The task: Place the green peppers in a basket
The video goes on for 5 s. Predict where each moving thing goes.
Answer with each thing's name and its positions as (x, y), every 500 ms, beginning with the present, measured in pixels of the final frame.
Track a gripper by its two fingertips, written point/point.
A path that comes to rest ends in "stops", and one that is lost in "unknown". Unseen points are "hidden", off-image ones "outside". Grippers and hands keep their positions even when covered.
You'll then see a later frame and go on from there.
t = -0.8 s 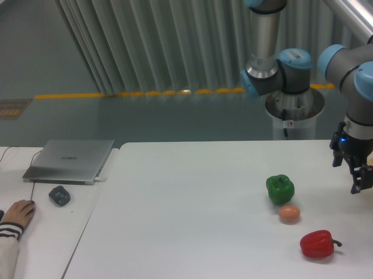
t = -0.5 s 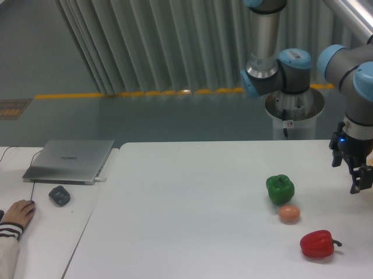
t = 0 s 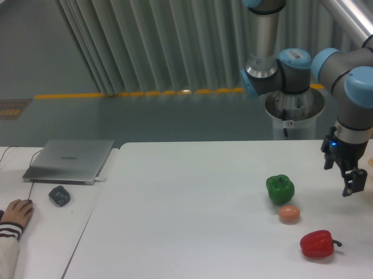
green bell pepper: (280, 189) (280, 189) (280, 189) (280, 189) (280, 189) (280, 189) (280, 189) (280, 189) (283, 189) (285, 188) (316, 184)
gripper: (346, 193)/(327, 170) (343, 198)/(323, 176) (343, 197)/(324, 175) (324, 196)/(308, 174) (293, 195)/(281, 172) (276, 192)/(266, 169) (281, 192)/(270, 170) (285, 199)/(274, 176) (287, 201)/(276, 178) (289, 193)/(285, 185) (306, 181)/(302, 173)

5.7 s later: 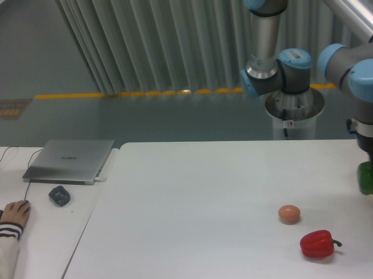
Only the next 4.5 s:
gripper: outside outside outside outside outside outside outside outside outside outside/(367, 180)

